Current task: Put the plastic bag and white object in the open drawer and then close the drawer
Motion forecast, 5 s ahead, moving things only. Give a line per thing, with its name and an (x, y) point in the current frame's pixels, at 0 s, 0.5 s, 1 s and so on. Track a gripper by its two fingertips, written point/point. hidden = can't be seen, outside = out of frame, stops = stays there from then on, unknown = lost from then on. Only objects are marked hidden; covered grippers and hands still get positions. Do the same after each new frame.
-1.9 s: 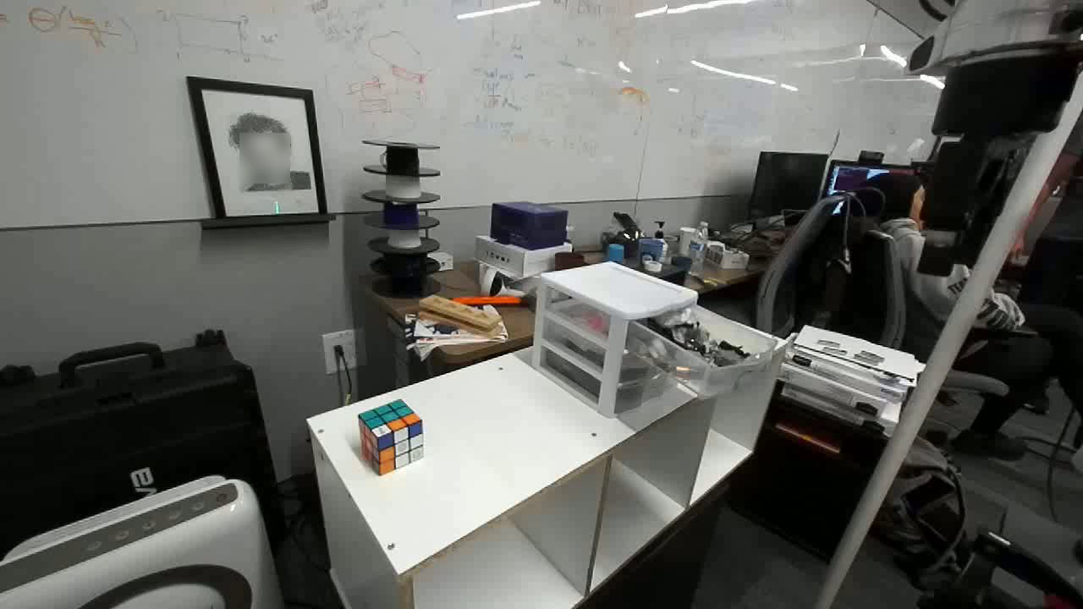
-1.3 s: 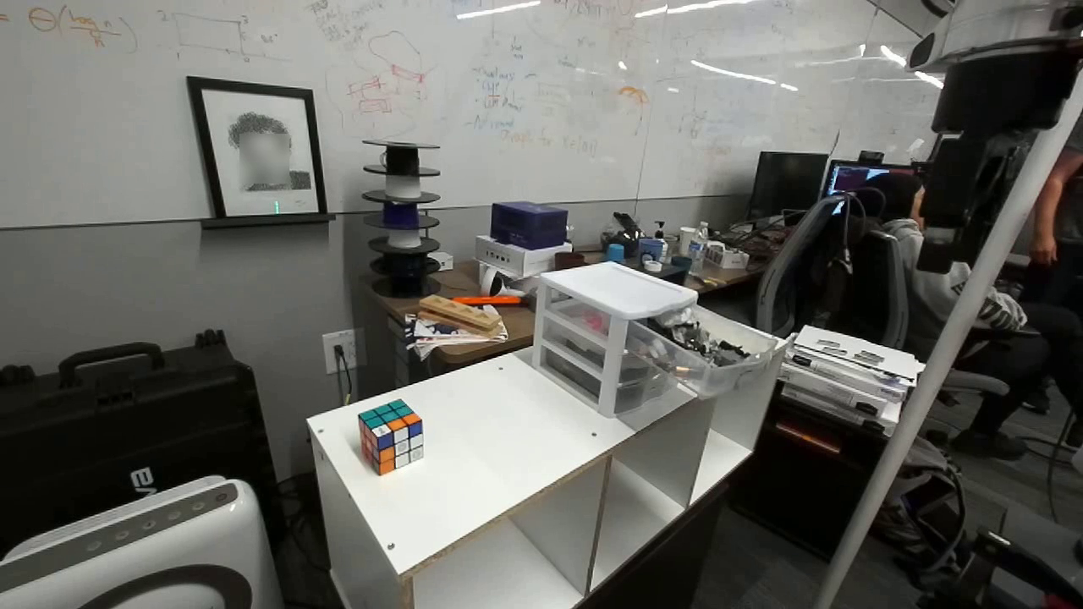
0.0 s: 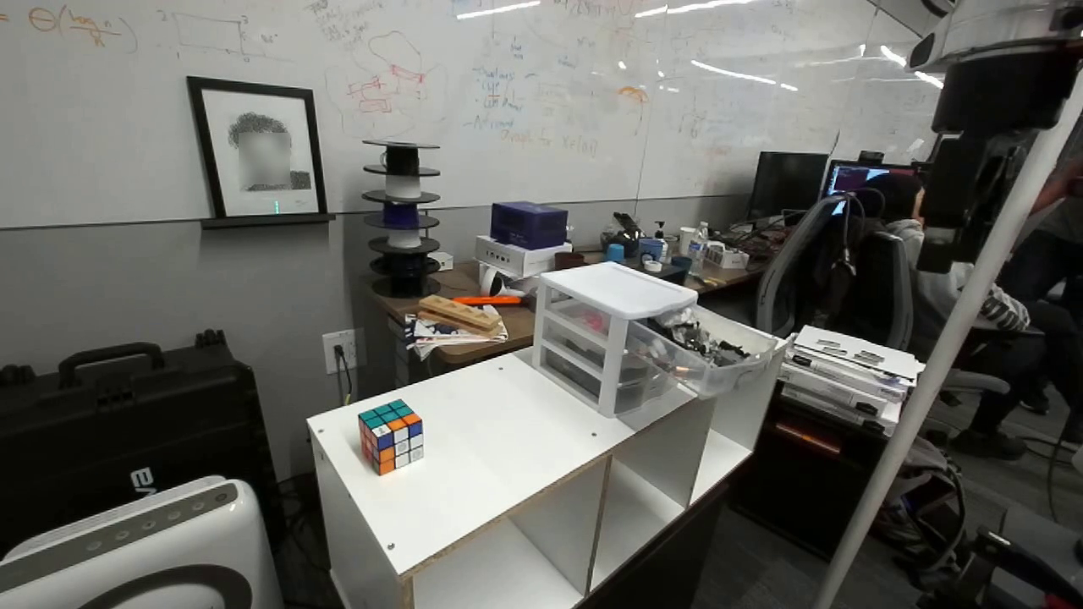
gripper: (957, 262)/(933, 272) (955, 259)/(935, 271) (924, 222)/(911, 227) (877, 241)/(866, 252) (813, 260)/(804, 278) (753, 297)/(745, 316) (737, 322)/(727, 339) (721, 333)/(712, 350) (708, 348)/(702, 360) (707, 358)/(705, 360) (724, 355)/(723, 358)

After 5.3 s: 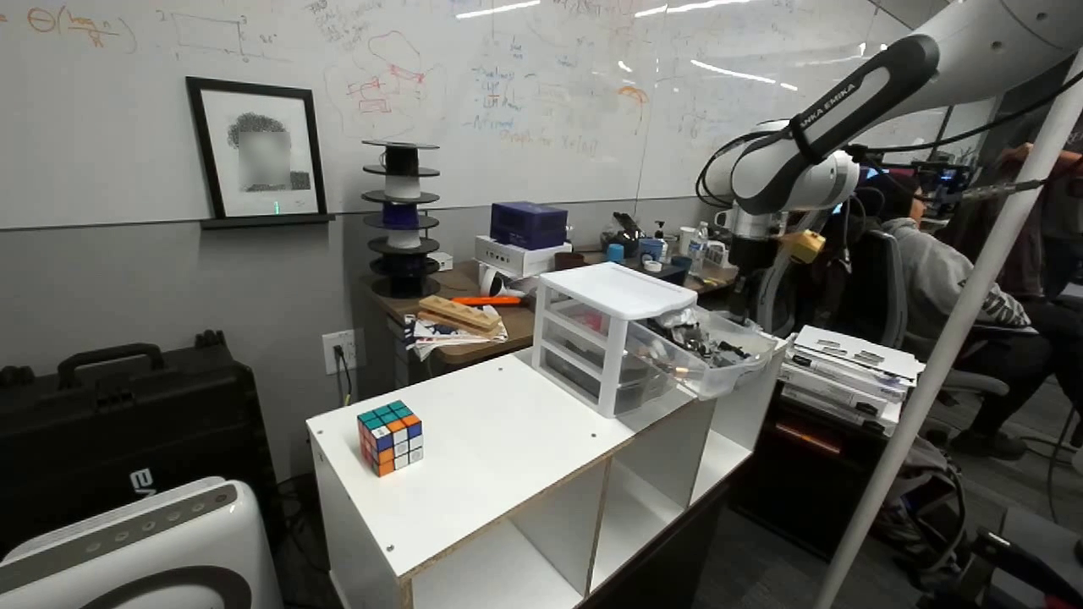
clear plastic bag with green contents: (733, 323) (752, 292) (757, 297) (738, 328) (720, 340) stops
gripper: (739, 329)/(737, 332) (757, 291)/(755, 293) (776, 303)/(776, 306) (739, 330)/(738, 334) (727, 319)/(723, 333) (782, 243)/(766, 257) (788, 251)/(765, 263) (721, 279)/(699, 290) (691, 308)/(667, 315) (670, 320)/(647, 324) (663, 330)/(640, 334)

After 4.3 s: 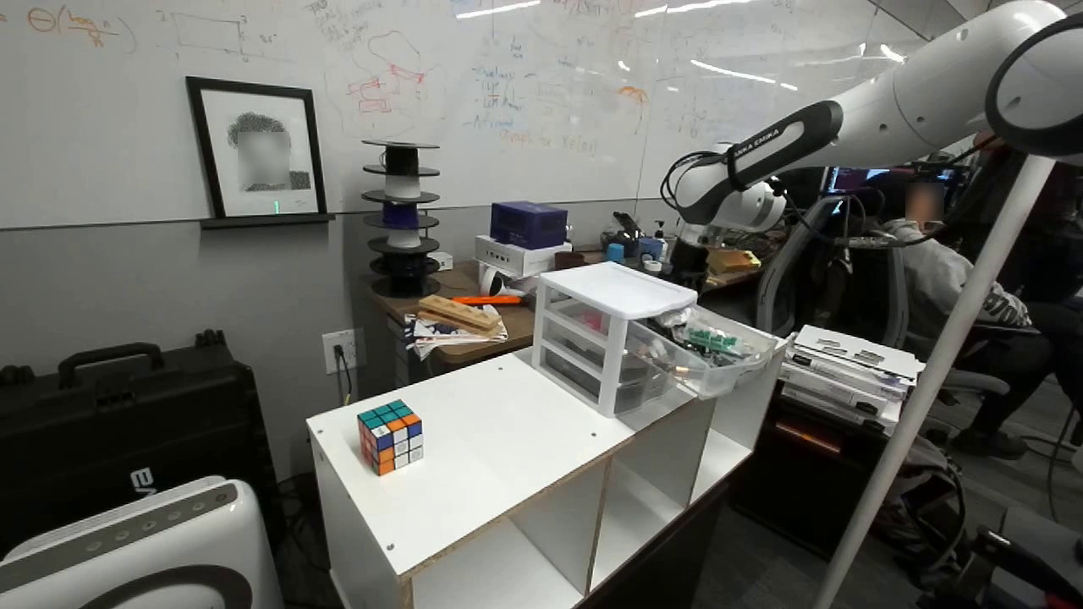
small white object: hidden hidden hidden hidden hidden hidden (677, 266) (696, 247) (730, 268) (767, 317) (769, 337)
gripper: (680, 316)/(656, 321) (664, 325)/(640, 329) (664, 336)/(646, 340) (659, 336)/(649, 339) (665, 325)/(655, 329) (678, 290)/(669, 295) (685, 264)/(676, 271) (704, 245)/(697, 253) (727, 257)/(725, 267) (773, 319)/(778, 335) (764, 321)/(768, 338)

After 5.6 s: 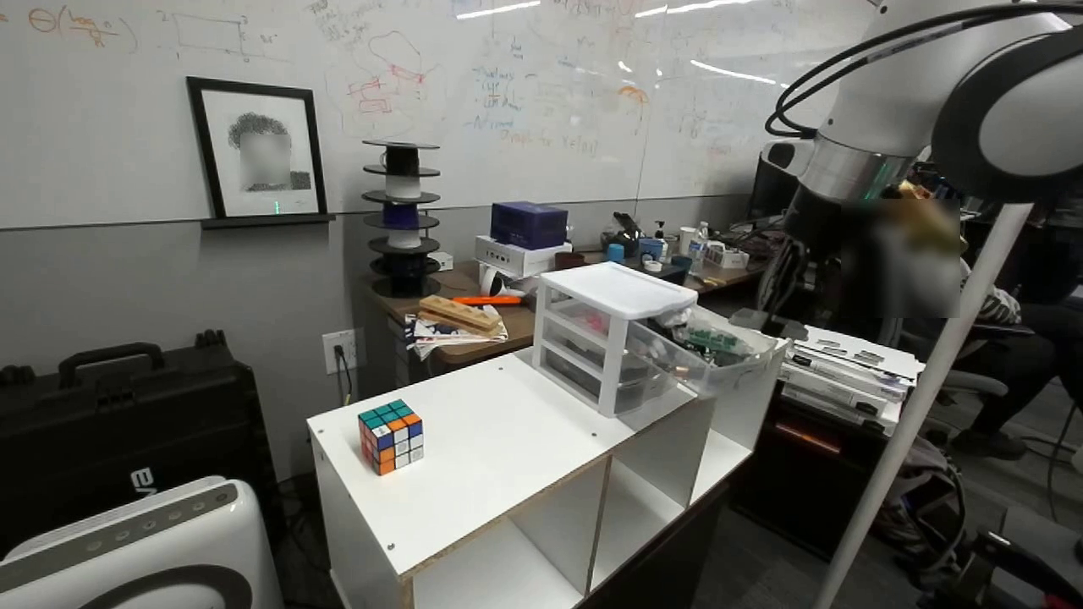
small white object: (756, 321) (754, 331) (770, 318) (780, 319) (803, 330) (803, 328) (787, 323) (749, 324) (712, 326) (714, 342) (719, 348)
gripper: (768, 319)/(769, 334) (771, 328)/(771, 343) (791, 319)/(787, 333) (801, 322)/(796, 335) (827, 331)/(821, 344) (828, 331)/(822, 344) (813, 315)/(807, 328) (767, 302)/(763, 315) (728, 324)/(725, 338) (724, 306)/(719, 338) (767, 291)/(757, 324)

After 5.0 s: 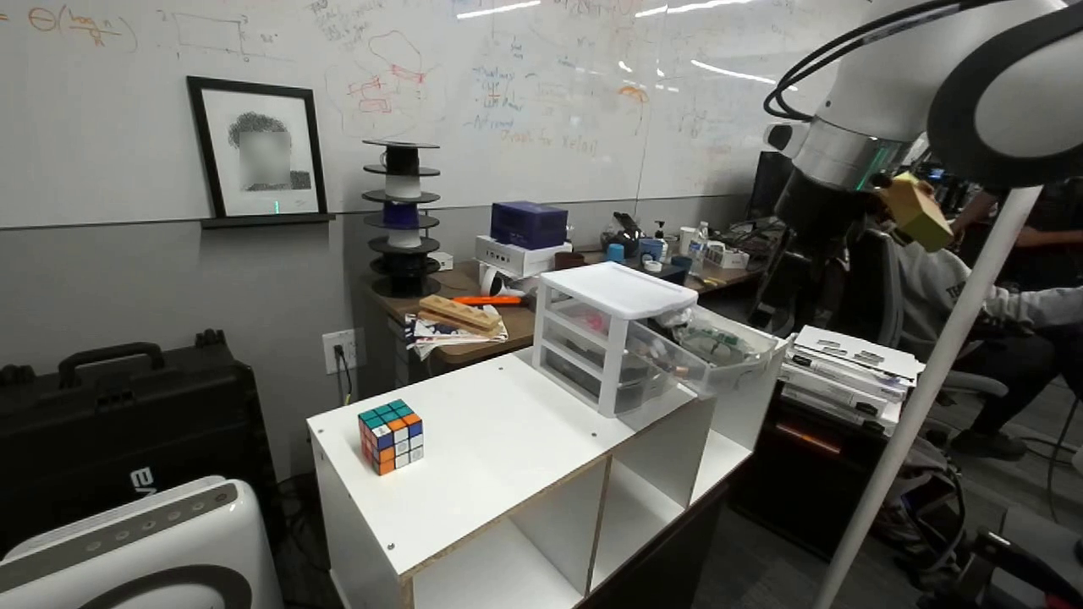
clear plastic bag with green contents: (712, 342) (712, 342) (712, 341) (710, 341) (709, 340) (702, 336) (688, 328) (669, 320) (649, 313) (635, 310) (635, 310)
small white object: (719, 348) (719, 348) (718, 348) (716, 346) (714, 345) (708, 341) (693, 334) (674, 325) hidden hidden hidden
clear plastic drawer: (696, 348) (696, 348) (694, 348) (691, 347) (689, 347) (680, 341) (664, 332) (646, 321) (628, 312) (616, 306) (617, 306)
gripper: (767, 291)/(757, 324) (850, 343)/(841, 374) (863, 375)/(845, 399) (816, 374)/(796, 393) (774, 380)/(766, 387) (757, 376)/(757, 377) (736, 354)/(736, 355) (721, 344)/(721, 345) (704, 332)/(704, 332) (690, 322)/(690, 322) (696, 337)/(696, 337)

